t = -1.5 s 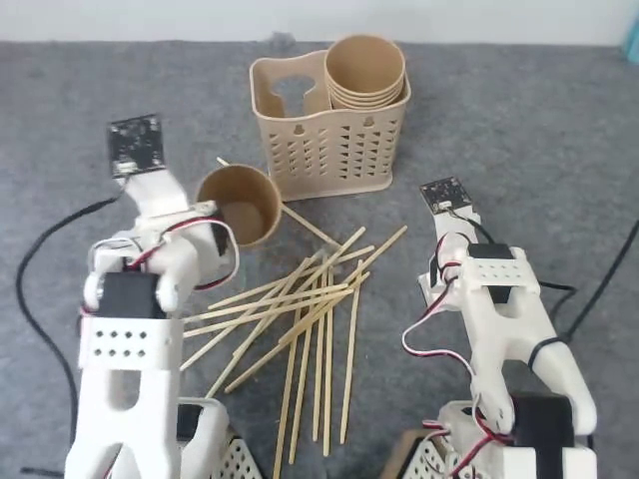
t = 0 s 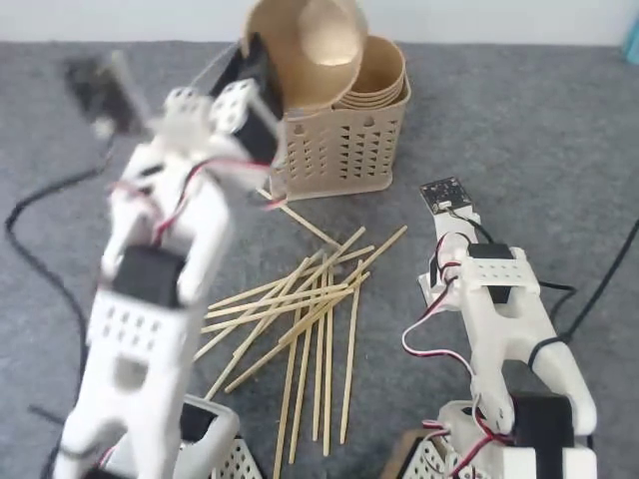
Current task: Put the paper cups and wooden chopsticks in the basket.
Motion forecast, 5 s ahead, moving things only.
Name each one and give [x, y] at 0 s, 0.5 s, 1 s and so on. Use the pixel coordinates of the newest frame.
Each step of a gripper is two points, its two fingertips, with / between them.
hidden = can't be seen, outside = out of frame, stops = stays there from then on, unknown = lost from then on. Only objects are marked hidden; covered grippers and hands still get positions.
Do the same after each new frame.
brown paper cup: [306, 52] [320, 49] [335, 47] [349, 44] [363, 64] stops
left gripper: [243, 42]/[256, 34] [263, 47]/[276, 41] [283, 51]/[297, 49] [304, 56]/[318, 56] [229, 55]/[289, 44] [105, 143]/[138, 136] [101, 237]/[116, 233] [113, 268]/[125, 264] [119, 268]/[129, 265] [116, 259]/[125, 256] [114, 253]/[122, 250]
right gripper: [446, 279]/[455, 277] [446, 279]/[455, 277] [446, 279]/[455, 277] [446, 279]/[455, 277] [446, 279]/[455, 277] [446, 279]/[455, 277] [446, 279]/[455, 277] [443, 280]/[453, 278] [406, 278]/[419, 273] [326, 265]/[346, 249] [317, 262]/[339, 243]

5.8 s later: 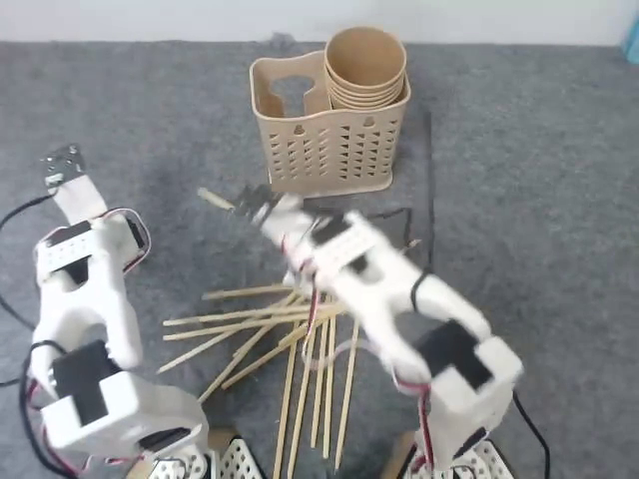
wooden chopstick: [269, 226] [268, 227] [268, 229] [268, 230] [267, 234] [273, 230] [308, 177] [344, 124] [390, 67] [383, 61] [372, 76]
wooden chopstick: [256, 313] [254, 323] stops
wooden chopstick: [255, 323] [253, 332] [252, 337] stops
wooden chopstick: [288, 287] [278, 299] [272, 306] [272, 306] [274, 305] [280, 302] stops
wooden chopstick: [240, 326] [234, 336] [231, 341] stops
wooden chopstick: [303, 296] [307, 305] [310, 310] [310, 310] [312, 313] [316, 317] stops
wooden chopstick: [349, 292] [350, 295] [350, 296] [350, 296] [354, 298] [361, 301] [362, 302] stops
right gripper: [298, 279]/[319, 257] [289, 276]/[312, 254] [278, 267]/[300, 245] [261, 249]/[280, 229] [256, 239]/[268, 226] [270, 232]/[276, 227] [301, 179]/[308, 176] [333, 126]/[341, 124] [377, 67]/[385, 65] [374, 58]/[382, 56] [363, 73]/[370, 71]

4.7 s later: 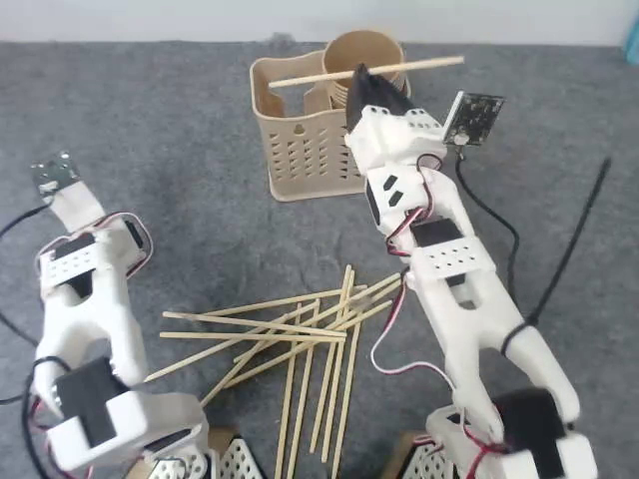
wooden chopstick: [365, 72] [365, 87] [326, 122] stops
wooden chopstick: [254, 324] [254, 324] [254, 324] [254, 324] [254, 324] [254, 324] [256, 319] [255, 319] [252, 273] [271, 203] [330, 121]
wooden chopstick: [252, 337] [252, 337] [252, 337] [252, 337] [252, 337] [252, 337] [252, 339] [228, 388] [225, 397] stops
left gripper: [116, 257]/[124, 254] [116, 257]/[124, 254] [116, 257]/[124, 254] [113, 257]/[121, 254] [100, 257]/[107, 253] [82, 251]/[89, 246] stops
right gripper: [358, 69]/[365, 67] [363, 76]/[376, 74] [360, 91]/[399, 91] [357, 162]/[398, 151] [260, 261]/[293, 240] [225, 318]/[249, 296] [226, 333]/[240, 313] [232, 313]/[239, 306] [234, 267]/[242, 260] [261, 202]/[271, 196] [322, 120]/[336, 118]

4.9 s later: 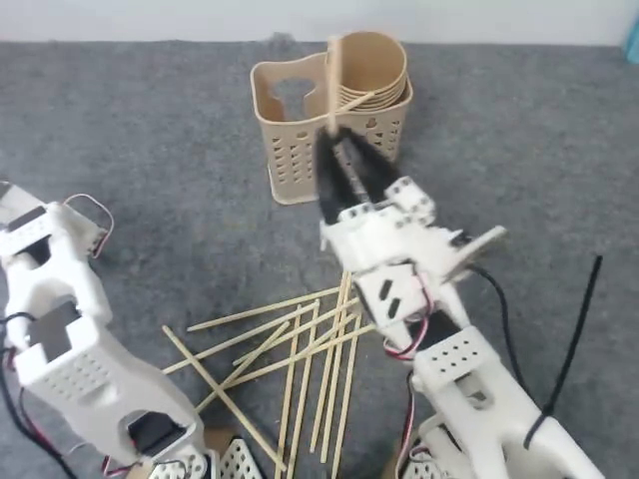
wooden chopstick: [333, 130] [318, 84] [302, 38] [301, 44] [310, 84] stops
right gripper: [324, 131]/[339, 129] [311, 76]/[324, 75] [297, 22]/[308, 21] [293, 0]/[309, 0] [296, 0]/[321, 0] [317, 94]/[345, 89] [303, 211]/[330, 200] [238, 365]/[258, 345] [236, 391]/[254, 367] [228, 415]/[244, 393] [228, 425]/[241, 402]

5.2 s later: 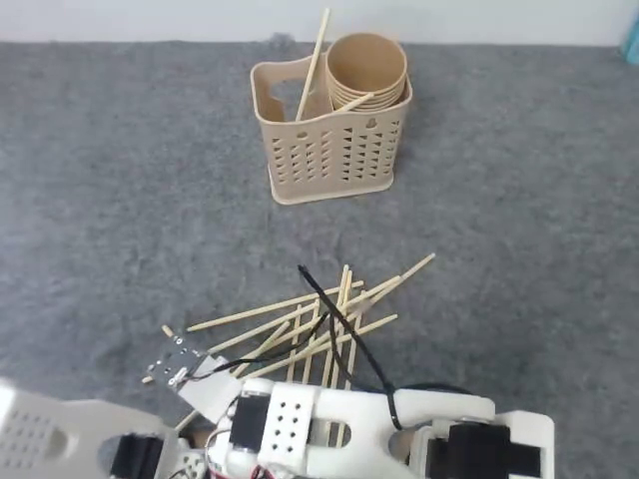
wooden chopstick: [225, 397] [222, 400] [210, 416] [209, 428] [197, 408] [185, 350] [207, 268] [249, 210] [420, 80] [370, 76] [320, 73]
left gripper: outside outside outside outside outside outside outside [110, 249]/[118, 242] [146, 249]/[156, 247] [148, 249]/[158, 248] [151, 249]/[161, 248]
right gripper: [228, 429]/[240, 405] [230, 429]/[241, 409] [229, 430]/[237, 419] [229, 434]/[234, 426] [233, 426]/[238, 418] [236, 390]/[242, 382] [237, 324]/[244, 316] [250, 263]/[258, 255] [345, 147]/[356, 145] [324, 104]/[340, 102] [303, 60]/[323, 59]

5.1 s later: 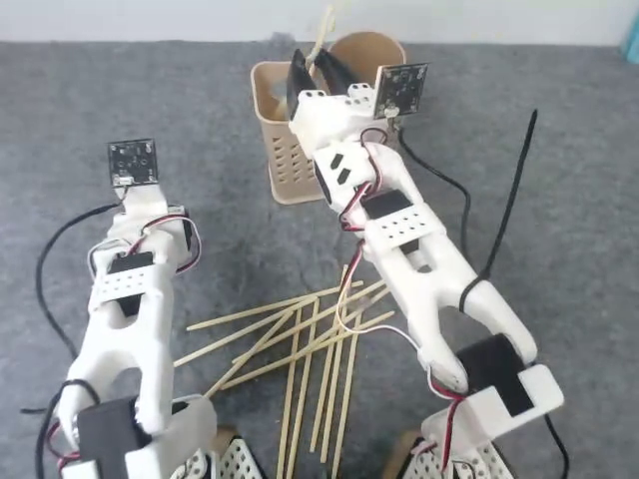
wooden chopstick: [310, 72] [309, 86] stops
wooden chopstick: [276, 306] [276, 306] [276, 306] [276, 306] [276, 306] [276, 306] [276, 306] [276, 306] [275, 304] [273, 293] [270, 285]
wooden chopstick: [230, 339] [230, 339] [230, 339] [230, 339] [230, 339] [230, 339] [230, 339] [230, 339] [228, 336] [221, 326] [219, 327]
left gripper: [152, 249]/[162, 249] [154, 250]/[164, 249] [159, 251]/[169, 250] [164, 252]/[174, 252] [164, 253]/[174, 253] [167, 259]/[178, 260] [182, 278]/[198, 284] [226, 319]/[246, 335] [227, 308]/[245, 325] [232, 303]/[241, 315] [234, 304]/[240, 312]
right gripper: [299, 52]/[319, 51] [313, 91]/[336, 87] [362, 199]/[388, 196] [404, 281]/[431, 279] [416, 269]/[442, 271] [427, 284]/[447, 285] [427, 286]/[435, 283] stops

